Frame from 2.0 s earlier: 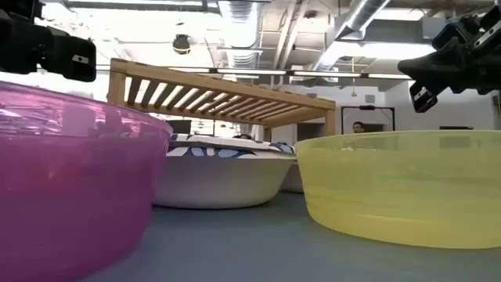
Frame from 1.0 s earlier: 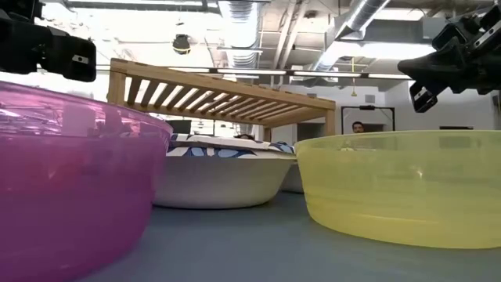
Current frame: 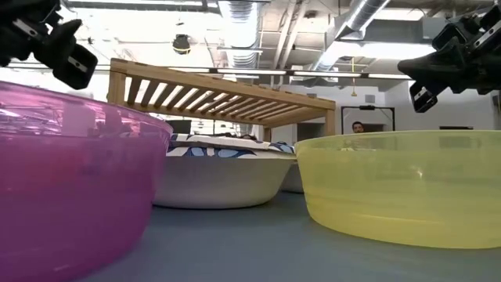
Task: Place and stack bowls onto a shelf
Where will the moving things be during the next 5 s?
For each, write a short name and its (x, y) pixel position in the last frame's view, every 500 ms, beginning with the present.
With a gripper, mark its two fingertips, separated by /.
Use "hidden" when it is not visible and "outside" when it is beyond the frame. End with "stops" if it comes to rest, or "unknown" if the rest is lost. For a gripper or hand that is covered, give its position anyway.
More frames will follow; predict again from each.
orange plastic bowl: (35, 168) (35, 168) (35, 168) (35, 168) (35, 168) (35, 168) (35, 168) (35, 168) (40, 168) (47, 168) (51, 163)
robot's left gripper: (75, 18)/outside (97, 21)/outside outside outside outside (30, 79)/(36, 65) (21, 106)/(23, 99) (2, 132)/(1, 126) outside outside outside

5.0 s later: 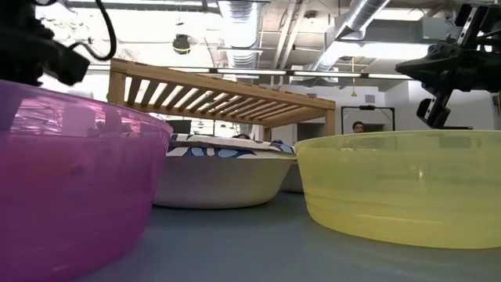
orange plastic bowl: (51, 163) (38, 47) (149, 1) (144, 22) (149, 54) (151, 64) (153, 72) stops
robot's left gripper: outside (5, 36)/(5, 36) outside (123, 32)/(123, 32) (129, 57)/(129, 57) (133, 64)/(133, 64) (133, 67)/(136, 66) (123, 56)/(134, 49) outside outside outside

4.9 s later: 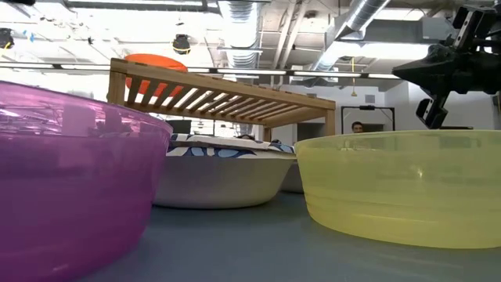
teal plastic bowl: hidden hidden hidden hidden hidden hidden hidden (146, 6) (153, 28) (158, 44) (158, 53)
robot's left gripper: outside outside outside outside outside outside outside (121, 5)/(121, 5) (136, 31)/(136, 31) (139, 48)/(139, 48) (141, 56)/(141, 56)

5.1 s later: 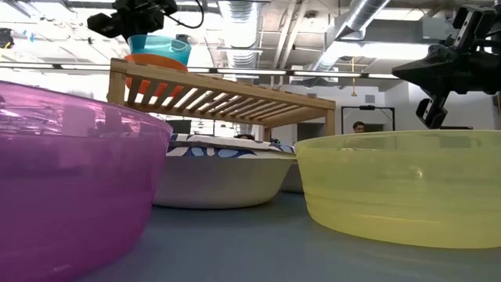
robot's left gripper: (141, 56)/(141, 56) (142, 57)/(142, 57) (141, 57)/(141, 57) (141, 58)/(141, 58) (141, 58)/(141, 58) (143, 58)/(143, 58) (147, 56)/(147, 56) (143, 40)/(143, 40) (150, 42)/(150, 42) (134, 60)/(134, 60) (134, 65)/(134, 65)

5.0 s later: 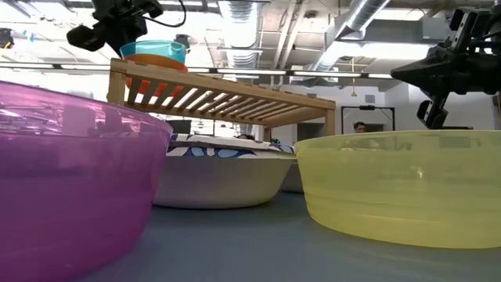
teal plastic bowl: (153, 60) (154, 70) (160, 71) stops
purple plastic bowl: (70, 182) (70, 182) (70, 182) (70, 182) (69, 182) (60, 182) (59, 182) (59, 183) (58, 183) (56, 183) hidden
robot's left gripper: (134, 65)/(134, 65) (135, 70)/(143, 66) (121, 29)/(131, 19) (105, 12)/outside (35, 66)/(40, 37) outside outside (3, 100)/(2, 84) outside outside outside

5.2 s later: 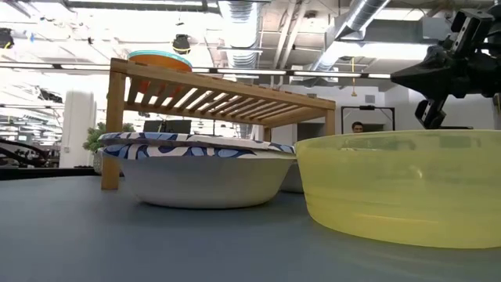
purple plastic bowl: hidden hidden (140, 7) (154, 20) (159, 43) (160, 56) (160, 65) stops
robot's left gripper: outside outside outside (131, 24)/(131, 24) (141, 44)/(141, 44) (142, 57)/(142, 57) (138, 60)/(144, 57) (153, 18)/(162, 6) outside (317, 27)/(329, 5) (329, 56)/(344, 38)
robot's right gripper: (396, 76)/(394, 81) (394, 80)/(393, 85) (391, 83)/(391, 88) stops

